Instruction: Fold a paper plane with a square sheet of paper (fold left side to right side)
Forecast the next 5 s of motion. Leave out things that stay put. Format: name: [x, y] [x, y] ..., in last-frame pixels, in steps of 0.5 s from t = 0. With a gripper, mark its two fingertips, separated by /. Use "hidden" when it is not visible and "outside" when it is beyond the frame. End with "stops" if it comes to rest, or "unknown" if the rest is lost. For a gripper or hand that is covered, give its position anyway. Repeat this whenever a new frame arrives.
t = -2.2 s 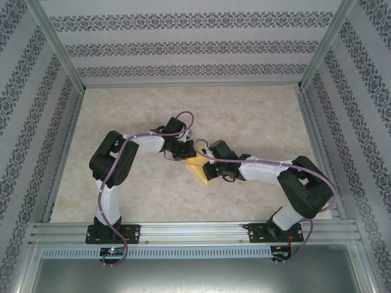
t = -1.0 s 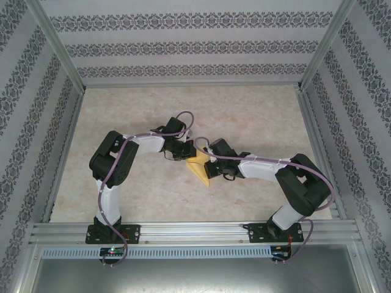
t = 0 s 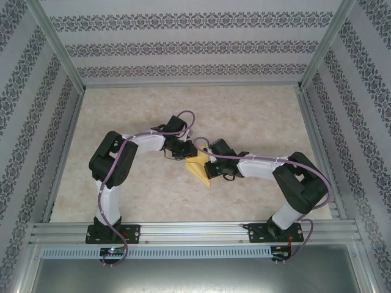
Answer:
robot's left gripper: [193, 156]/[196, 156] [184, 145]/[185, 145] [198, 164]/[199, 164] [200, 167]/[201, 167] [196, 170]/[197, 170] stops
robot's right gripper: [208, 169]/[208, 169] [208, 170]/[208, 170] [207, 171]/[207, 171] [207, 171]/[207, 171] [207, 171]/[207, 171] [203, 163]/[209, 162] [198, 177]/[200, 177] [199, 181]/[201, 181] [200, 184]/[202, 183] [201, 185]/[203, 185] [208, 187]/[208, 187]

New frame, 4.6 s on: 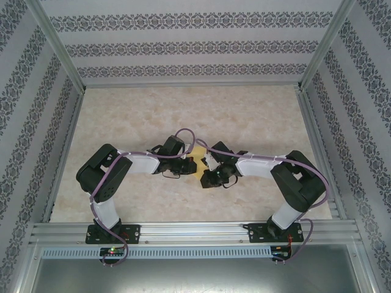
robot's left gripper: [196, 170]/[196, 170] [196, 170]/[196, 170] [196, 170]/[196, 170] [197, 169]/[199, 169] [199, 177]/[200, 177] [200, 177]/[200, 178] [197, 175]/[198, 175] [184, 164]/[184, 164] [191, 163]/[192, 164] [199, 169]/[199, 169] [199, 168]/[199, 168]
robot's right gripper: [203, 187]/[204, 186] [206, 185]/[206, 185] [206, 183]/[206, 183] [206, 183]/[206, 183] [206, 183]/[206, 183] [207, 183]/[207, 183] [207, 183]/[207, 183] [207, 183]/[207, 183] [208, 182]/[208, 182] [212, 182]/[212, 182] [206, 178]/[206, 178]

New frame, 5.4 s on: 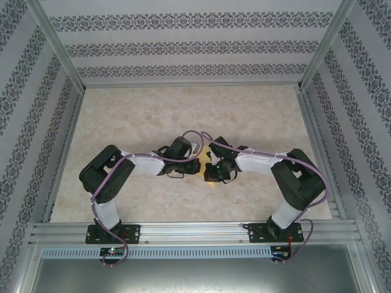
robot's left gripper: [199, 168]/[199, 168] [199, 168]/[199, 168] [196, 159]/[202, 160] [185, 166]/[194, 166] [189, 168]/[198, 167] [195, 165]/[201, 164] [198, 163]/[198, 163] [198, 163]/[199, 162] [200, 161]/[200, 161] [199, 162]/[201, 161] [192, 159]/[199, 155]
robot's right gripper: [207, 180]/[207, 180] [217, 187]/[217, 187] [215, 169]/[222, 169] [208, 165]/[212, 165] [213, 166]/[213, 166] [214, 166]/[214, 166] [210, 165]/[217, 163] [207, 179]/[215, 176] [204, 178]/[211, 175] [207, 176]/[210, 174] [208, 176]/[209, 175]

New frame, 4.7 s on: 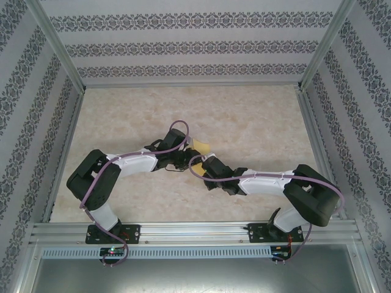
robot's left gripper: [197, 163]/[201, 161] [185, 153]/[193, 148] [176, 158]/[184, 153] [192, 161]/[199, 158] [196, 162]/[202, 159] stops
robot's right gripper: [208, 176]/[209, 175] [208, 176]/[209, 176] [206, 178]/[206, 178] [206, 179]/[207, 179] [206, 179]/[207, 179] [205, 179]/[207, 178] [207, 169]/[212, 168] [203, 167]/[206, 167] [207, 169]/[207, 169] [207, 168]/[208, 168] [203, 168]/[208, 169]

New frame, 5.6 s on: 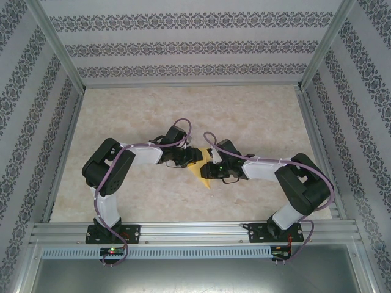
robot's left gripper: [195, 163]/[202, 160] [195, 163]/[202, 160] [195, 163]/[202, 160] [195, 163]/[202, 160] [195, 163]/[202, 160] [195, 163]/[202, 160] [195, 163]/[202, 160] [195, 163]/[202, 160] [195, 163]/[202, 160] [194, 154]/[200, 152] [201, 156]/[204, 155]
robot's right gripper: [201, 174]/[205, 174] [203, 174]/[203, 174] [202, 170]/[207, 170] [205, 163]/[209, 164] [205, 164]/[206, 165] [207, 166]/[208, 166] stops

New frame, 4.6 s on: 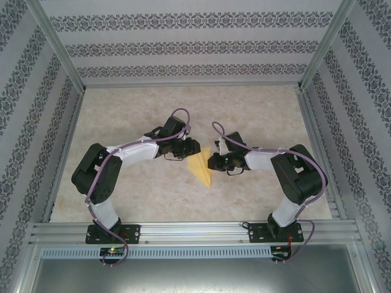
robot's left gripper: [196, 153]/[200, 151] [202, 157]/[204, 156] [199, 160]/[202, 159] stops
robot's right gripper: [208, 166]/[209, 166] [208, 166]/[209, 166] [208, 166]/[209, 166] [207, 165]/[210, 166] [205, 164]/[207, 164] [202, 176]/[204, 176] [204, 181]/[207, 181] [205, 183]/[208, 183] [205, 184]/[208, 184] [209, 188]/[210, 188] [210, 181]/[211, 181]

